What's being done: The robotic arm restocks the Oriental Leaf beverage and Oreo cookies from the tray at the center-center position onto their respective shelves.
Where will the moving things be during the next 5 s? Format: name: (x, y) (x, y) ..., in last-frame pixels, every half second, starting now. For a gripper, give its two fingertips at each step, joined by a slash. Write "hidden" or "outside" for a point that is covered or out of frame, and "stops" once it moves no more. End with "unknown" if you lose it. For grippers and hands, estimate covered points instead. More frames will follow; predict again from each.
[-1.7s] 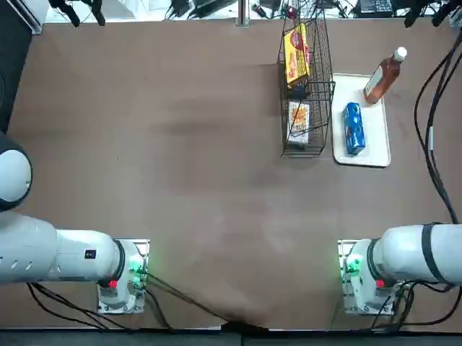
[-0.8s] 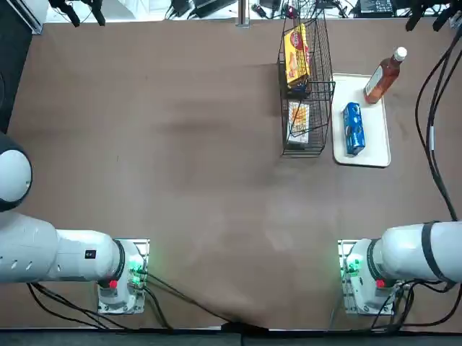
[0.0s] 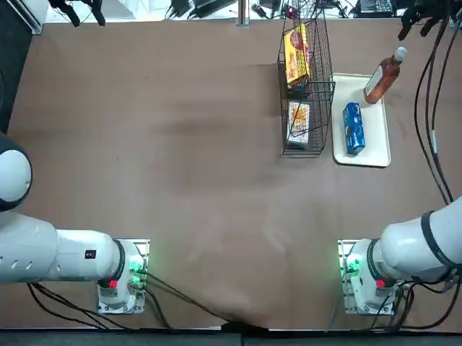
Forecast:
amber tea bottle with white cap: (383, 77) (383, 77) (383, 77) (383, 77) (383, 77) (383, 77) (391, 53) (380, 41) (369, 38) (357, 43) (344, 57)
right gripper: (401, 39)/(423, 35) (397, 46)/(418, 43) (393, 53)/(414, 52) (390, 59)/(409, 59) (388, 63)/(405, 63) (388, 63)/(403, 63) (398, 33)/(414, 36) (397, 16)/(410, 25) (393, 11)/(401, 26) (379, 19)/(386, 36) (365, 33)/(371, 51)

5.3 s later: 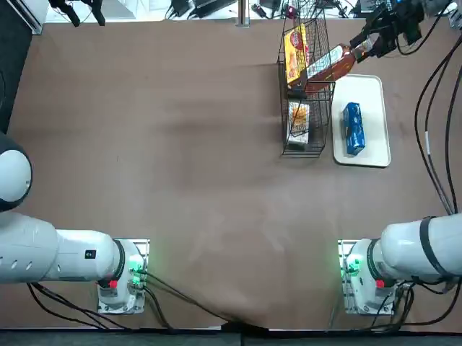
amber tea bottle with white cap: (333, 67) (326, 75) (320, 83) (315, 89) stops
right gripper: (352, 45)/(358, 61) (344, 53)/(352, 68) (337, 61)/(345, 75) (334, 65)/(343, 79) (339, 59)/(349, 77) (355, 53)/(368, 70) (378, 58)/(393, 71) (376, 79)/(395, 86) (363, 102)/(380, 107) (356, 111)/(373, 115) (352, 116)/(370, 120)

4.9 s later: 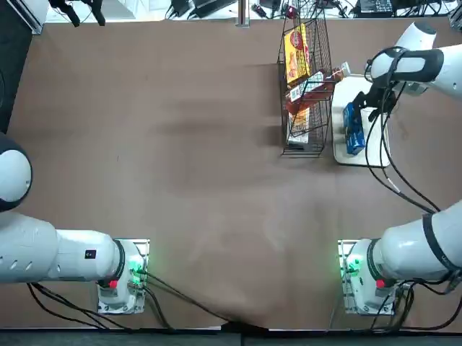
blue Oreo cookie box: (354, 128) (354, 128) (354, 128) (355, 127) (361, 112) (393, 68) (400, 33) (377, 21) (347, 17) (327, 22) (315, 32)
right gripper: (353, 115)/(370, 120) (349, 120)/(366, 123) (347, 125)/(364, 128) (349, 125)/(364, 126) (355, 110)/(371, 111) (384, 68)/(404, 64) (390, 29)/(410, 25) (368, 14)/(388, 12) (339, 9)/(359, 11) (319, 13)/(339, 17) (313, 14)/(332, 26)

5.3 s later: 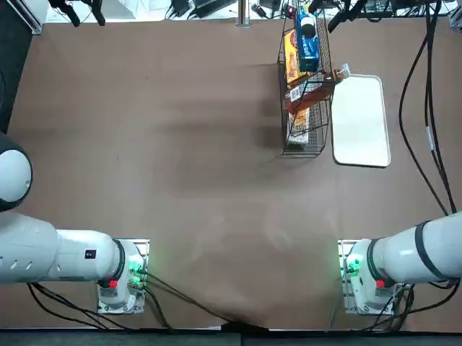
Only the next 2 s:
right gripper: (310, 11)/(330, 30) (325, 0)/(346, 12) outside (382, 18)/(409, 17) (389, 25)/(417, 24)

